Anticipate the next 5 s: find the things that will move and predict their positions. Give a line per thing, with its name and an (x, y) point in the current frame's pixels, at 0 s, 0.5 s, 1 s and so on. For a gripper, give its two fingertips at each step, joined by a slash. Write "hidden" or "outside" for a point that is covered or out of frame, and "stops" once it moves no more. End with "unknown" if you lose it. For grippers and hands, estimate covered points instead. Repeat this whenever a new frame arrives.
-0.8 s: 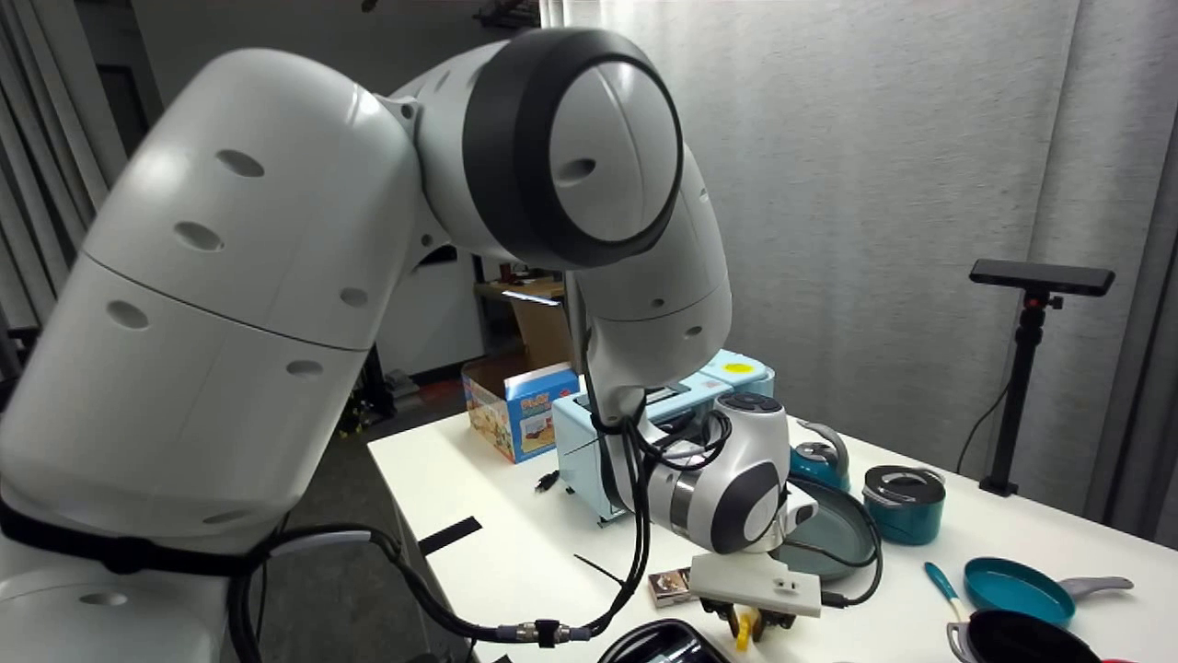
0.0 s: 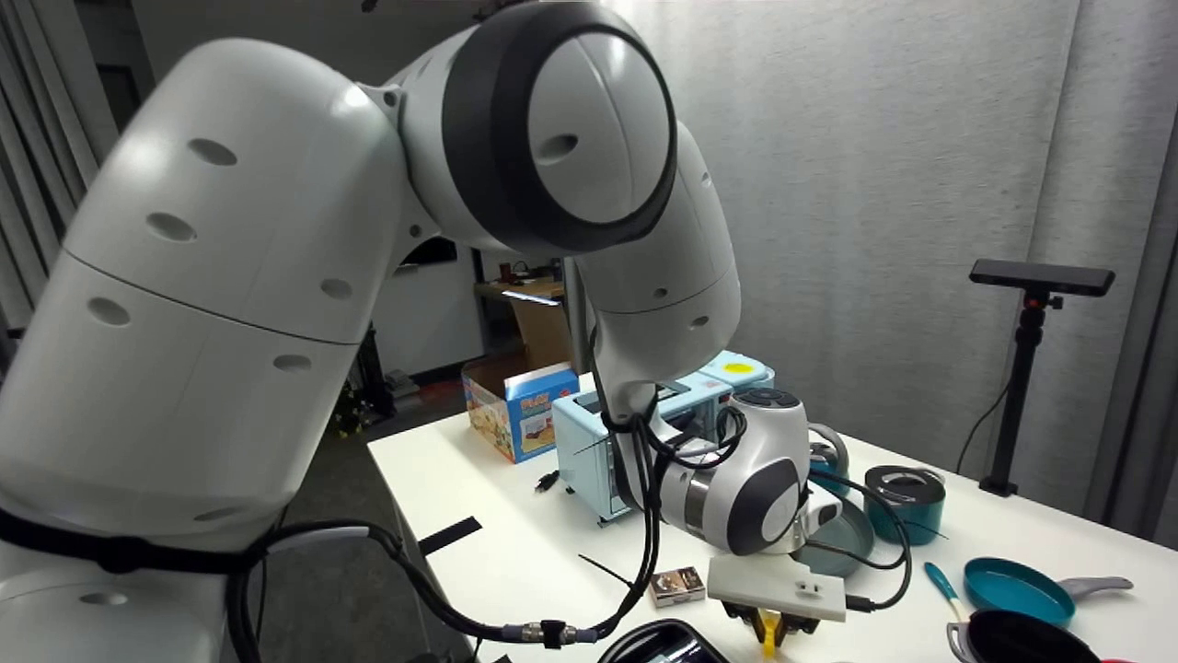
yellow toy banana: (769, 634) (797, 621) (831, 628) (860, 652) hidden hidden hidden hidden hidden hidden hidden
gripper: (777, 641)/(761, 638) (807, 630)/(789, 626) (842, 625)/(823, 622) outside outside outside outside outside (892, 646)/(808, 627) (850, 609)/(771, 596) (804, 590)/(730, 579)

